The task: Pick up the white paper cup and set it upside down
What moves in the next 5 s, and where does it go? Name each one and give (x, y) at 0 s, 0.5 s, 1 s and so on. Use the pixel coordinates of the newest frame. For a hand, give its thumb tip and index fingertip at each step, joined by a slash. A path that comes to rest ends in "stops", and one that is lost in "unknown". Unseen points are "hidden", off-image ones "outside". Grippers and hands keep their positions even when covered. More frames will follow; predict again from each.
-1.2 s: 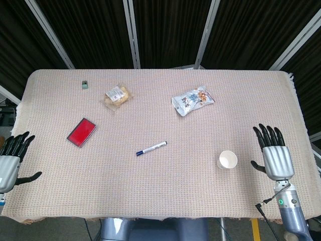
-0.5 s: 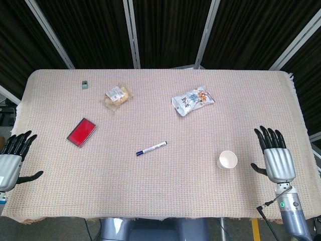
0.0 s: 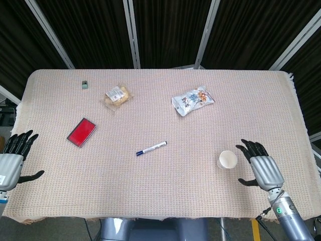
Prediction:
white paper cup: (227, 160) (227, 160) (227, 160) (227, 161) (224, 154) (216, 142) (211, 141) (221, 141) (229, 139) stops
right robot hand: (238, 179)/(236, 146) (230, 175)/(227, 146) (228, 171)/(225, 147) (227, 169)/(225, 151) (225, 159)/(225, 146) (216, 147)/(218, 134) (212, 146)/(214, 134) (223, 147)/(226, 133) (232, 149)/(235, 126) (228, 149)/(230, 125) (224, 146)/(226, 128)

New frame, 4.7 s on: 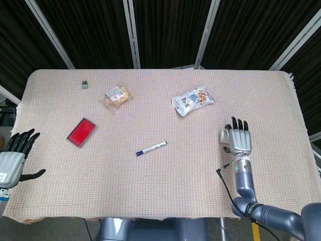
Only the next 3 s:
white paper cup: (230, 137) (230, 137) (223, 133) (215, 132) (212, 133) (217, 139) (220, 141)
right robot hand: (224, 148)/(225, 127) (225, 144)/(226, 128) (219, 139)/(221, 127) (211, 135)/(216, 124) (207, 135)/(214, 124) (212, 139)/(223, 124) (219, 136)/(236, 114)

